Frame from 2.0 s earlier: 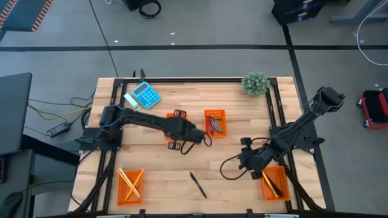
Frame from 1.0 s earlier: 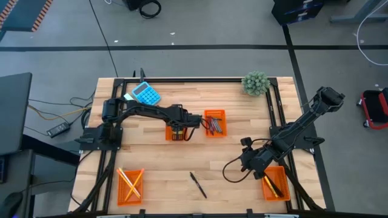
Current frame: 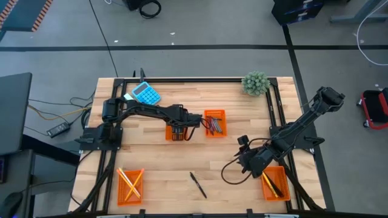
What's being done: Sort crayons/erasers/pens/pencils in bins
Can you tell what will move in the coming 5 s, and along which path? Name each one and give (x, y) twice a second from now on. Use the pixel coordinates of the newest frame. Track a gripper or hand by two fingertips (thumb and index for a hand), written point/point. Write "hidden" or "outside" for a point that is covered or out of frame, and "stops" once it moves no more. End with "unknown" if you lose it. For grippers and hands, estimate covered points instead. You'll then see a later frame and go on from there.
robot's left gripper: (178, 120)/(178, 127) (178, 115)/(178, 123) (190, 110)/(191, 118) (205, 116)/(205, 120) (190, 113)/(191, 115) (179, 113)/(180, 115) (180, 119)/(181, 121) (179, 122)/(179, 124) (178, 126)/(179, 128) (178, 130)/(178, 131) (176, 138)/(176, 139)
robot's right gripper: (237, 162)/(235, 156) (237, 162)/(235, 156) (237, 160)/(236, 154) (230, 151)/(230, 145) (224, 148)/(224, 142) (218, 150)/(218, 143) (199, 152)/(197, 145) (199, 169)/(198, 163) (198, 180)/(197, 174) (199, 182)/(197, 175) (196, 177)/(195, 171)

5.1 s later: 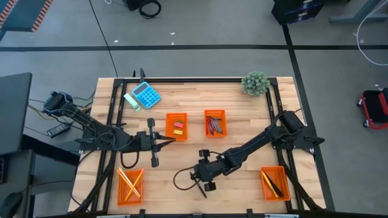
black pen: (198, 185) (198, 185) (198, 185) (199, 184) (204, 182) (209, 180) (216, 181) (233, 190) (250, 190) (264, 183) (270, 180)
robot's right gripper: (197, 176)/(196, 170) (197, 181)/(197, 175) (194, 184)/(194, 178) (198, 179)/(199, 173) (203, 174)/(203, 171) (211, 174)/(211, 172) (216, 173)/(216, 171) (228, 176)/(228, 174) (245, 178)/(246, 176) (263, 177)/(265, 176) (273, 178)/(274, 177)

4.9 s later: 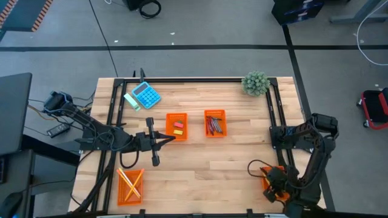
robot's left gripper: (175, 137)/(176, 137) (175, 137)/(176, 138) (175, 137)/(176, 138) (175, 136)/(175, 138) (175, 136)/(175, 136) (175, 135)/(175, 136) (175, 140)/(175, 140) (174, 128)/(174, 129) (176, 124)/(176, 124) (181, 117)/(181, 118) (162, 108)/(162, 108)
robot's right gripper: (270, 179)/(271, 178) (274, 180)/(275, 179) (272, 182)/(273, 180) (272, 183)/(275, 180) (275, 185)/(279, 181) (253, 170)/(256, 166) (240, 158)/(241, 153) (235, 153)/(234, 148) (228, 153)/(227, 148) (233, 132)/(234, 127) (237, 128)/(237, 124)

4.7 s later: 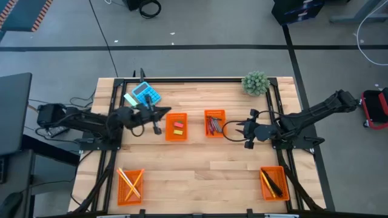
robot's left gripper: (172, 109)/(172, 109) (162, 112)/(162, 112) (162, 113)/(162, 113) (162, 114)/(162, 114) (159, 115)/(159, 115) (154, 115)/(154, 115) (148, 117)/(148, 117) (149, 117)/(149, 118) stops
robot's right gripper: (236, 129)/(236, 124) (236, 126)/(237, 124) (234, 128)/(234, 127) (234, 124)/(234, 123) (237, 122)/(237, 121) (240, 120)/(240, 119) (242, 119)/(242, 118) (240, 127)/(240, 126) stops

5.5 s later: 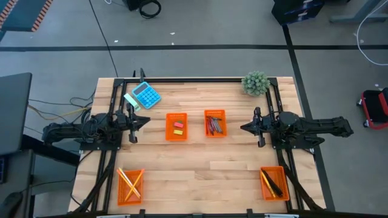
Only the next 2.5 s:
human hand: outside outside outside (1, 217)/(12, 208) (1, 210)/(12, 204) (2, 202)/(12, 198)

